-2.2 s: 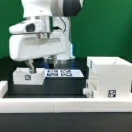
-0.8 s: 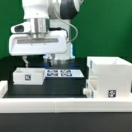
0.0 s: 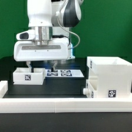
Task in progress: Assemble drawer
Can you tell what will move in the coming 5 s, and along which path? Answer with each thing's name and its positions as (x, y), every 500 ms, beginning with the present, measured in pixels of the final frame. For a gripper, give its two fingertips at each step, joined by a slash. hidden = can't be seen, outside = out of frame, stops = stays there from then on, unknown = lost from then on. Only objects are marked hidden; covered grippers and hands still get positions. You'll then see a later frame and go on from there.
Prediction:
small white drawer with knob: (29, 76) (29, 76) (30, 76) (33, 75) (44, 73) (51, 75) (53, 75) (58, 74) (62, 74) (65, 76) (69, 77)
gripper: (33, 73)/(50, 72) (33, 78)/(50, 77) (39, 78)/(45, 78) (44, 77)/(45, 77) (56, 73)/(57, 73) (62, 74)/(63, 74) (60, 75)/(61, 74) (59, 74)/(60, 73) (59, 74)/(59, 73) (59, 75)/(59, 74) (66, 75)/(66, 75)

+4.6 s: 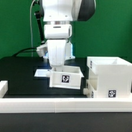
small white drawer with knob: (65, 77) (70, 77) (75, 77) (78, 77) (78, 77) (80, 78) stops
gripper: (59, 75)/(59, 75) (68, 75)/(68, 75) (68, 76)/(68, 75) (69, 76)/(69, 75) (69, 76)/(69, 75) (71, 77)/(71, 76) (71, 77)/(71, 76) (70, 77)/(70, 77) (69, 77)/(69, 76) (70, 77)/(70, 76) (69, 78)/(69, 78)

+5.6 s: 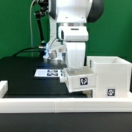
gripper: (71, 78)/(70, 78) (73, 78)/(72, 78) (72, 78)/(72, 78) (73, 78)/(73, 78) (74, 78)/(74, 78) (74, 78)/(74, 78) (73, 79)/(72, 75) (73, 68)/(72, 64) (60, 67)/(59, 61) (55, 73)/(54, 66) (52, 80)/(50, 72)

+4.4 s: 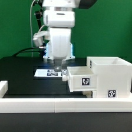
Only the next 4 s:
small white drawer with knob: (82, 79) (82, 79) (82, 79) (84, 79) (90, 78) (96, 78) (103, 78) (105, 78) (105, 78)
gripper: (58, 70)/(56, 64) (52, 79)/(50, 71) (60, 82)/(57, 74) (60, 83)/(58, 75) (72, 84)/(69, 75) (78, 84)/(75, 75) (85, 83)/(81, 74) (90, 83)/(85, 74) (74, 81)/(73, 72)

